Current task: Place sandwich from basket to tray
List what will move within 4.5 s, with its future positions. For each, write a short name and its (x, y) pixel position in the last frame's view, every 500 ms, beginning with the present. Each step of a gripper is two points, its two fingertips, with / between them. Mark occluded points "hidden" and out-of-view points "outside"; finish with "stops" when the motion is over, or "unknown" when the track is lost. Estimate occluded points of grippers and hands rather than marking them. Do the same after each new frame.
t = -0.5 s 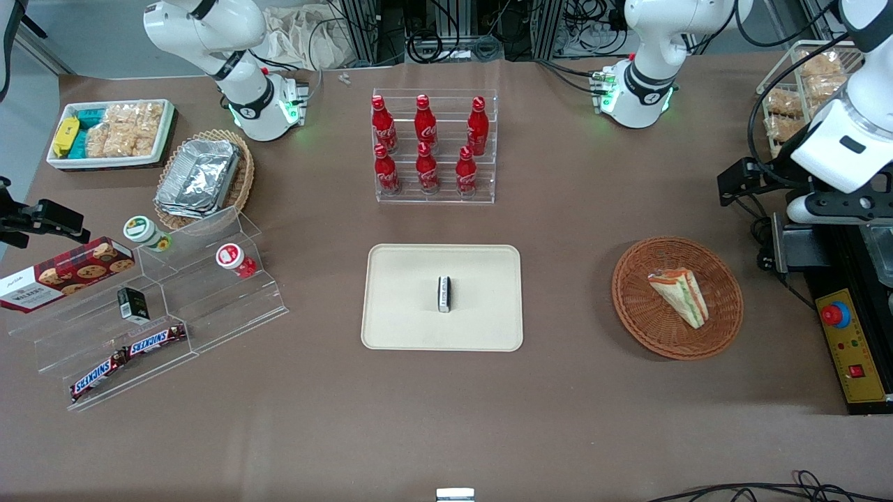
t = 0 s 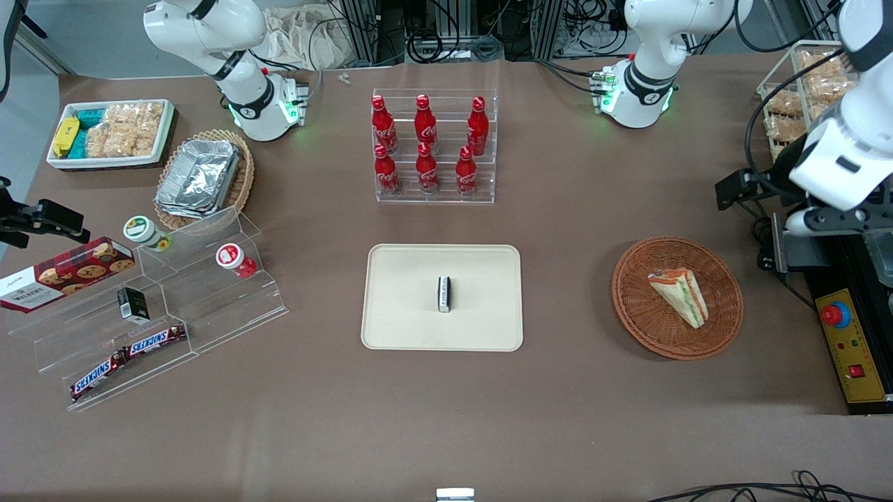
wrapped triangular sandwich: (681, 294) (681, 294) (681, 294) (681, 294) (681, 294) (681, 294) (681, 293) (613, 295) (542, 297) (504, 298)
robot gripper: (806, 243)/(812, 223) (752, 276)/(759, 257) (698, 310)/(706, 291) (703, 316)/(711, 298) (728, 314)/(736, 296) (713, 311)/(721, 293) (698, 312)/(709, 300) (619, 309)/(635, 302) (537, 306)/(558, 305) (493, 304)/(516, 307)

